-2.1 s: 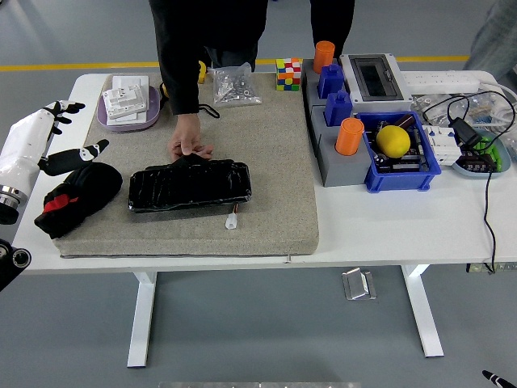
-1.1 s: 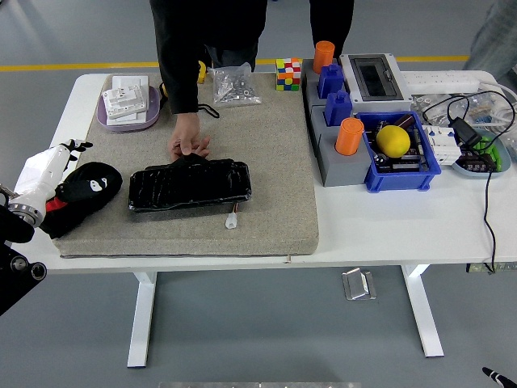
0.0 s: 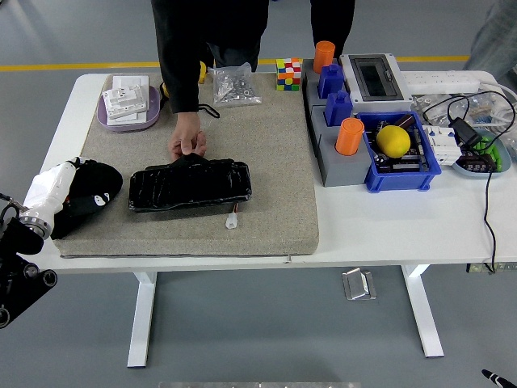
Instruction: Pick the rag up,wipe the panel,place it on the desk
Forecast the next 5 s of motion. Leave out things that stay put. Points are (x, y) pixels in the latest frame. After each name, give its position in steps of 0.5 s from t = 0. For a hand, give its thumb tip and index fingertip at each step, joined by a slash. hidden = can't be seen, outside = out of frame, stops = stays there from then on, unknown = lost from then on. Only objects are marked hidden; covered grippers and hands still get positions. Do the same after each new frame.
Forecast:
black rag with red patch: (81, 199) (85, 203) (83, 203) (81, 196) (91, 186) (107, 183) (122, 185) (145, 187) (162, 188) (182, 186) (201, 186)
left robot hand: (115, 195)/(95, 163) (111, 191)/(94, 169) (107, 188)/(91, 168) (105, 182)/(90, 161) (116, 171)/(101, 149) (131, 168)/(117, 145) (146, 171)/(133, 148) (170, 174)/(159, 150) (188, 177)/(178, 151) (207, 176)/(199, 150) (226, 178)/(218, 151)
right robot hand: (507, 386)/(482, 371) (506, 386)/(481, 370) (506, 386)/(482, 368) (507, 385)/(482, 367) (507, 385)/(483, 366) (509, 385)/(485, 366) (511, 385)/(488, 366) (513, 385)/(490, 366) stops

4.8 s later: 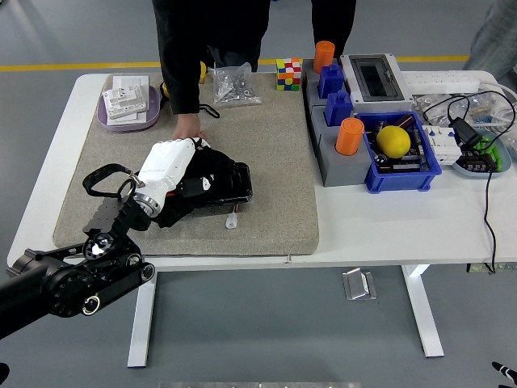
black rag with red patch: (194, 185) (212, 188) (219, 186) (215, 184) (195, 180) (176, 178) (156, 177) (138, 177) (133, 178) (148, 180) (171, 182)
left robot hand: (218, 176)/(210, 150) (238, 182)/(230, 153) (245, 180)/(238, 151) (242, 178)/(235, 150) (219, 171)/(213, 144) (201, 168)/(193, 142) (179, 167)/(170, 141) (161, 166)/(151, 141) (158, 167)/(147, 142) (172, 170)/(162, 144) (196, 173)/(187, 146)

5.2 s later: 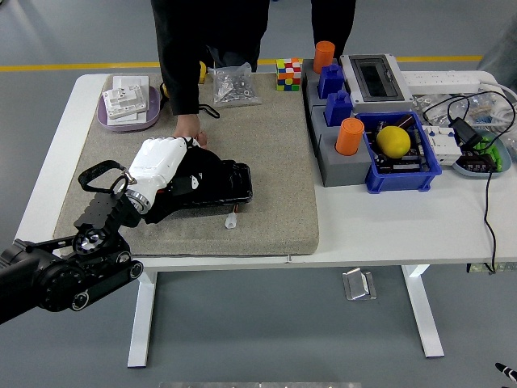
black rag with red patch: (181, 183) (201, 182) (216, 185) (220, 189) (208, 188) (185, 185) (161, 181) (137, 183) (124, 185) (141, 185) (174, 184)
left robot hand: (206, 174)/(199, 147) (225, 174)/(220, 146) (241, 180)/(237, 152) (246, 185)/(242, 157) (234, 182)/(229, 155) (210, 177)/(204, 150) (187, 172)/(179, 145) (162, 173)/(153, 147) (148, 174)/(138, 149) (166, 175)/(157, 149) (199, 176)/(193, 149)

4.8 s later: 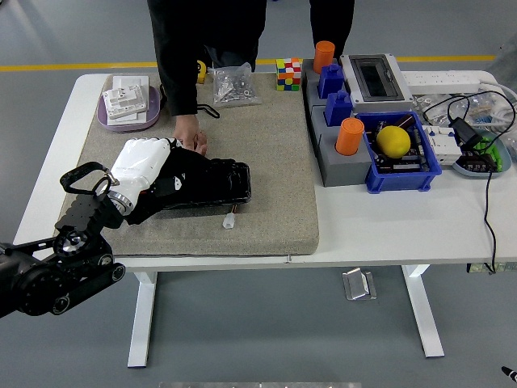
black rag with red patch: (164, 183) (189, 184) (210, 186) (222, 187) (214, 187) (193, 184) (172, 184) (150, 182) (129, 184) (111, 187) (96, 187)
left robot hand: (189, 175)/(182, 148) (214, 177)/(209, 150) (234, 181)/(231, 153) (248, 182)/(245, 154) (239, 182)/(235, 154) (217, 178)/(212, 151) (196, 177)/(191, 150) (175, 174)/(169, 148) (153, 175)/(145, 150) (134, 176)/(126, 152) (119, 175)/(109, 151)

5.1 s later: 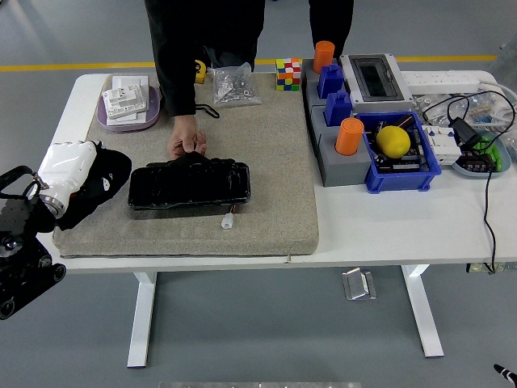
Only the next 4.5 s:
black rag with red patch: (93, 187) (83, 196) (83, 201) stops
left robot hand: (115, 175)/(106, 150) (105, 184)/(94, 160) (106, 188)/(94, 165) (112, 190)/(99, 163) (118, 188)/(100, 153) (118, 179)/(95, 143) (114, 157)/(86, 124) (95, 121)/(63, 91) (84, 106)/(50, 76) (81, 100)/(46, 71)
right robot hand: (515, 386)/(494, 366) (515, 386)/(494, 367) (515, 386)/(493, 368) (515, 386)/(494, 370) (515, 386)/(494, 371) (515, 386)/(494, 370) (515, 386)/(494, 371) (515, 386)/(496, 373) stops

